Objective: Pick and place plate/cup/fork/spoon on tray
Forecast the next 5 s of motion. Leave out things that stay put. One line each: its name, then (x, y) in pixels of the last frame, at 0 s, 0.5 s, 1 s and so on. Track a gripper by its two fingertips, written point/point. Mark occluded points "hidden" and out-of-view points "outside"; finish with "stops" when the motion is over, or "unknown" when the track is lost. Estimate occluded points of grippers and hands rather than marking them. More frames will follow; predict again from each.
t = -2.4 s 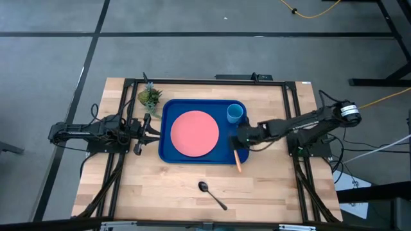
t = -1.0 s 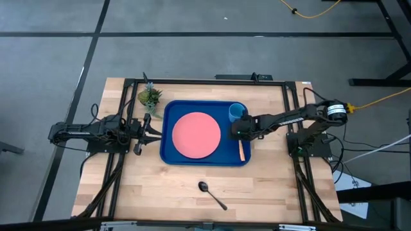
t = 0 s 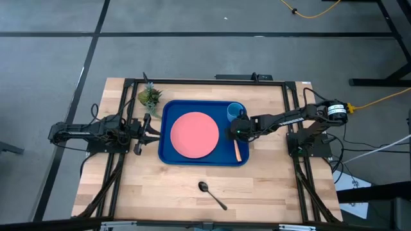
robot's right gripper: (233, 136)/(234, 136) (234, 136)/(234, 136) (234, 136)/(235, 136) (235, 137)/(237, 137) (236, 137)/(237, 137) (237, 137)/(239, 137) (236, 137)/(238, 137) (236, 136)/(238, 136) (234, 137)/(238, 137) (224, 143)/(226, 140) (225, 146)/(226, 142)

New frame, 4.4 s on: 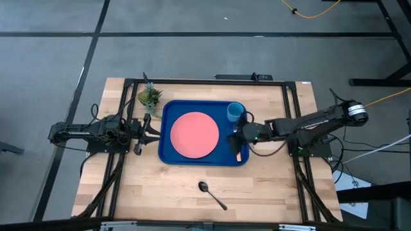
robot's right gripper: (224, 140)/(226, 138) (225, 145)/(226, 142) (225, 145)/(226, 141) (224, 142)/(226, 139) (221, 157)/(225, 155) (219, 183)/(223, 181) (211, 188)/(215, 185) (210, 194)/(213, 191) stops

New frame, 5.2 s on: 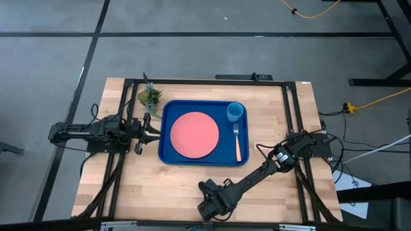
robot's right gripper: (211, 196)/(215, 193) (211, 196)/(214, 193) (213, 195)/(213, 194) (211, 193)/(211, 193) (209, 194)/(210, 194) (208, 194)/(208, 194) (208, 194)/(208, 194) (207, 194)/(208, 194) (206, 195)/(206, 195) stops

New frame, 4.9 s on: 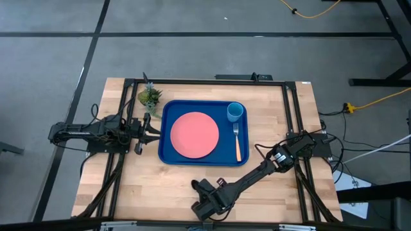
black spoon: (205, 194) (209, 183) (212, 171) (216, 157) (227, 150) (230, 144) stops
robot's right gripper: (205, 195)/(205, 195) (202, 189)/(202, 189) (214, 172)/(214, 172) (216, 159)/(216, 159) (227, 150)/(227, 150) (229, 144)/(229, 144) (227, 142)/(227, 142) (226, 144)/(227, 144) stops

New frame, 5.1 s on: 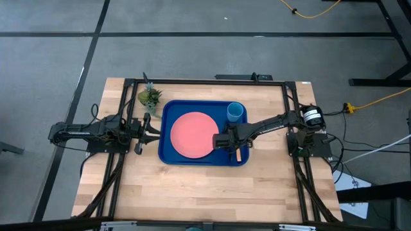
robot's right gripper: (229, 144)/(230, 144) (228, 145)/(230, 145) (227, 145)/(229, 145) (226, 144)/(228, 144) (227, 144)/(228, 144) (227, 144)/(229, 144) (228, 144)/(231, 144) (228, 145)/(231, 145) (223, 152)/(224, 150) (217, 155)/(216, 152) (223, 155)/(222, 152)

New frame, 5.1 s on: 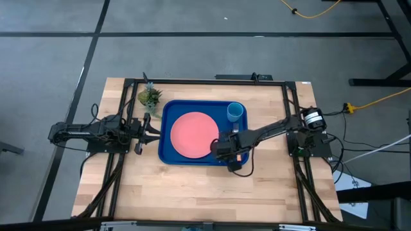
robot's right gripper: (224, 154)/(224, 152) (233, 150)/(233, 147) (233, 146)/(233, 143) (226, 148)/(226, 145) (227, 156)/(227, 154) (227, 157)/(227, 154) (225, 155)/(225, 153) (227, 156)/(227, 154) (227, 156)/(227, 154) (229, 156)/(229, 155) (230, 153)/(230, 151)

